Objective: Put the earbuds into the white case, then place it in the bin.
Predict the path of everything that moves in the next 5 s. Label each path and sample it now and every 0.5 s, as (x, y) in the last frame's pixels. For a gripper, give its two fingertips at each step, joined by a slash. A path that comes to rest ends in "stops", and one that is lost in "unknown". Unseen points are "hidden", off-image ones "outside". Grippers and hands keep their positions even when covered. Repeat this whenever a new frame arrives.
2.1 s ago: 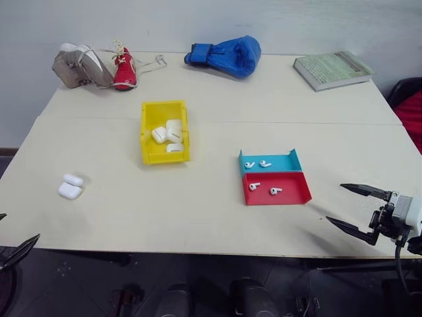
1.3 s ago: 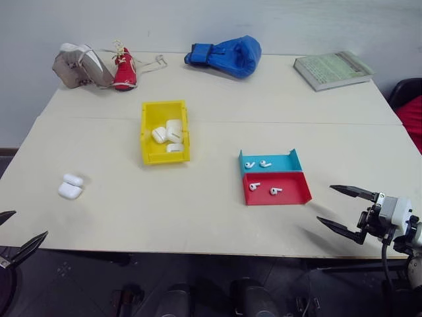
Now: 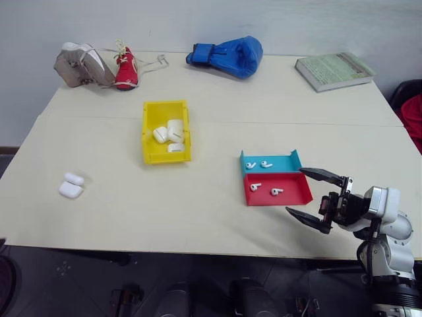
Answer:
white earbud charging case: (71, 187) (71, 186) (72, 185) (72, 184) (76, 182) (87, 177) (132, 162) (200, 189) (206, 199) (203, 201) (204, 201)
left gripper: outside outside outside (80, 186)/(85, 196) (82, 183)/(87, 193) (91, 177)/(97, 189) (131, 158)/(143, 179) (197, 176)/(216, 209) (205, 186)/(219, 218) (202, 189)/(216, 220) (203, 189)/(217, 220)
right gripper: (299, 170)/(286, 207) (296, 170)/(283, 208) (293, 169)/(280, 208) (289, 169)/(277, 208) (289, 169)/(276, 207) (297, 173)/(283, 210) (335, 188)/(322, 224) (361, 195)/(345, 225) (290, 174)/(286, 205) (278, 182)/(280, 196) (277, 183)/(277, 196)

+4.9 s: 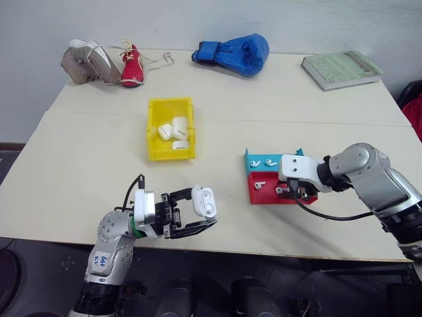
white earbud charging case: (204, 202) (202, 199) (202, 197) (202, 197) (208, 196) (224, 188) (224, 189) (225, 189) (224, 190) (212, 185) (191, 186)
white earbud: (282, 191) (282, 191) (282, 191) (282, 192) (282, 183) (258, 142) (237, 166) (233, 177) (231, 179) (217, 178) (194, 179)
left gripper: (203, 190)/(218, 221) (200, 186)/(215, 217) (200, 184)/(215, 215) (200, 184)/(215, 215) (206, 184)/(222, 216) (223, 174)/(236, 211) (224, 175)/(236, 212) (224, 176)/(237, 214) (224, 177)/(235, 214) (211, 175)/(223, 208) (191, 178)/(202, 203)
right gripper: (277, 183)/(278, 196) (276, 182)/(276, 195) (276, 184)/(278, 196) (277, 188)/(278, 195) (277, 178)/(277, 188) (253, 133)/(250, 149) (232, 157)/(230, 173) (230, 169)/(228, 183) (233, 168)/(231, 190) (283, 164)/(274, 204) (381, 185)/(357, 206)

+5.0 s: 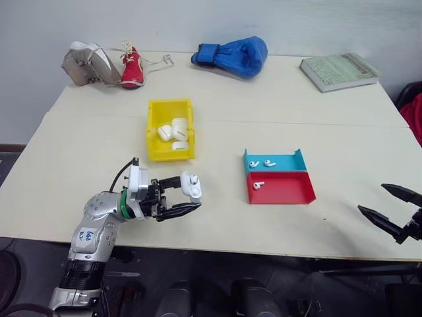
white earbud charging case: (191, 186) (196, 185) (201, 186) (201, 186) (201, 186) (201, 186) (201, 186) (206, 182) (216, 172) (222, 166) (223, 167)
white earbud: (194, 179) (199, 178) (203, 178) (203, 179) (203, 179) (203, 179) (203, 178) (208, 174) (219, 164) (226, 159) (226, 159)
white earbud: (271, 163) (274, 164) (272, 163) (267, 162) (266, 162) (266, 162) (265, 162) (257, 163) (237, 165) (225, 166) (227, 167)
left gripper: (191, 178)/(202, 203) (196, 177)/(208, 202) (200, 178)/(212, 202) (200, 179)/(212, 203) (200, 179)/(212, 203) (200, 179)/(212, 203) (200, 178)/(212, 202) (205, 174)/(216, 199) (215, 163)/(227, 190) (222, 157)/(234, 185) (222, 158)/(234, 186)
right gripper: (381, 185)/(357, 206) (301, 127)/(289, 156) (278, 139)/(279, 164) (271, 152)/(272, 168) (263, 155)/(266, 167) (262, 156)/(264, 167) (262, 158)/(264, 166) (253, 159)/(255, 166) (234, 157)/(234, 165) (223, 157)/(221, 166) (225, 162)/(223, 172)

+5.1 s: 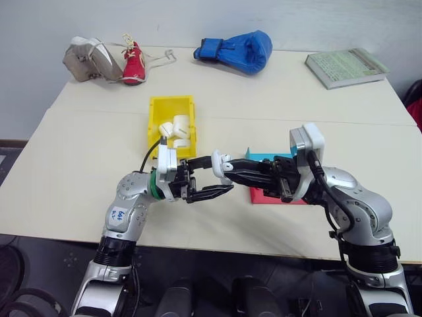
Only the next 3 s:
white earbud charging case: (223, 167) (222, 166) (218, 167) (219, 168) (203, 151) (170, 117) (165, 133)
left gripper: (222, 158)/(234, 186) (221, 157)/(233, 184) (216, 158)/(227, 185) (216, 158)/(226, 184) (198, 143)/(211, 164) (162, 108)/(183, 120) (141, 142)/(157, 163)
right gripper: (226, 163)/(224, 173) (235, 163)/(234, 187) (260, 167)/(260, 183) (271, 172)/(271, 180) (296, 170)/(288, 179) (330, 152)/(303, 179) (332, 166)/(308, 198)

